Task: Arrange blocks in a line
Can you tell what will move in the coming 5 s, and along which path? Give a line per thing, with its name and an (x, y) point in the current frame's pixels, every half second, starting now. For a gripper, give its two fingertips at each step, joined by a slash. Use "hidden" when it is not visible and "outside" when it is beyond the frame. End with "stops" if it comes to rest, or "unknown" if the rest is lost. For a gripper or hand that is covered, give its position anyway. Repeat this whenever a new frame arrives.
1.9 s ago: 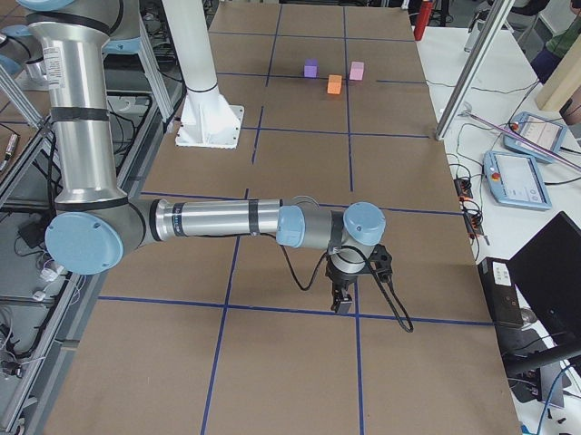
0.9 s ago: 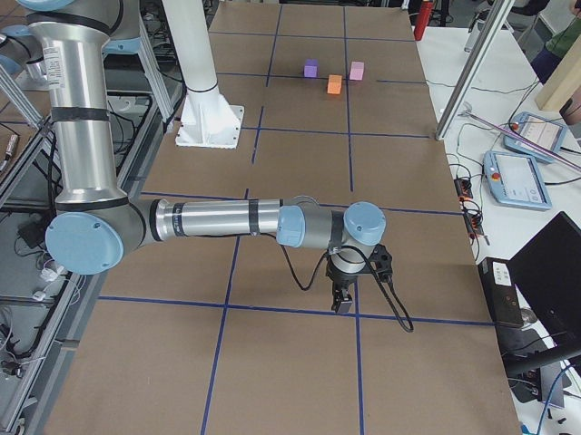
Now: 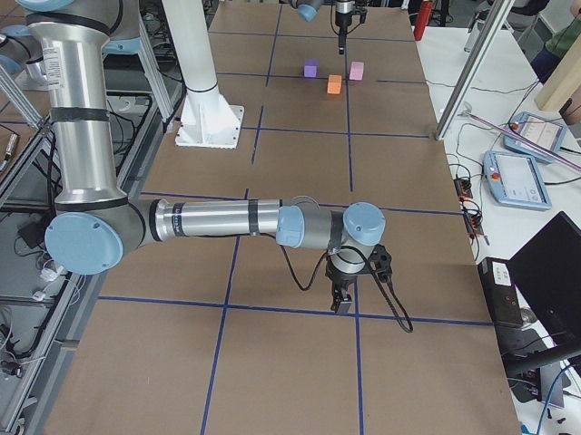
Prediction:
orange block: (334, 84) (334, 84) (334, 84) (334, 84) (334, 84) (334, 84) (337, 69) (340, 52) (338, 54) (337, 56) (335, 63)
left gripper: (341, 54)/(341, 48) (339, 70)/(339, 63) (338, 77)/(339, 70) (338, 84)/(339, 76) (337, 86)/(337, 79) (335, 88)/(335, 81) (337, 72)/(337, 66) (340, 55)/(340, 49) (339, 57)/(339, 51) (338, 60)/(338, 53) (336, 66)/(336, 60)

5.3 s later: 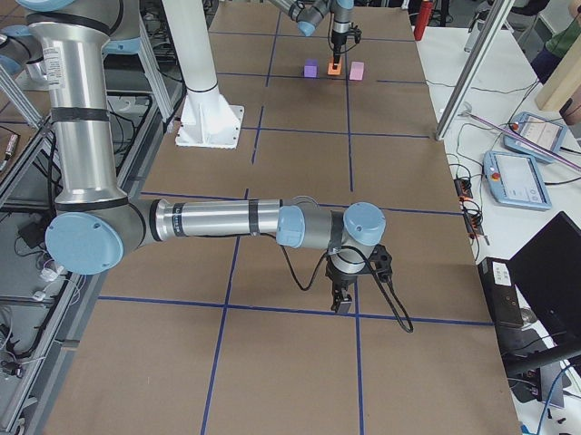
left gripper: (335, 69)/(335, 63) (334, 71)/(334, 65) (333, 72)/(333, 66) (333, 72)/(333, 66) (334, 71)/(334, 65) (335, 68)/(335, 62) (338, 56)/(338, 50) (342, 44)/(342, 37) (344, 37)/(344, 31) outside outside

